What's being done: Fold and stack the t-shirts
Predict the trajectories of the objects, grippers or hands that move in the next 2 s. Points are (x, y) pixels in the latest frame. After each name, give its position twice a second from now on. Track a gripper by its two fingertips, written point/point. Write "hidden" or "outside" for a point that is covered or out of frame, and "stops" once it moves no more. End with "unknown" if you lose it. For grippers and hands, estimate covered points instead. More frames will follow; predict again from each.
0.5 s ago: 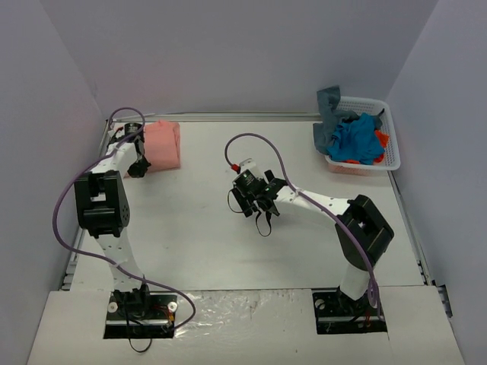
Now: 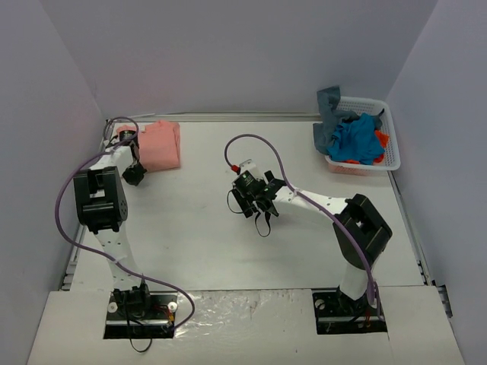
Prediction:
robot's left gripper: (134, 184)/(134, 184) (129, 180)/(129, 180) (128, 174)/(128, 174) (130, 176)/(130, 176) (154, 149)/(166, 142)

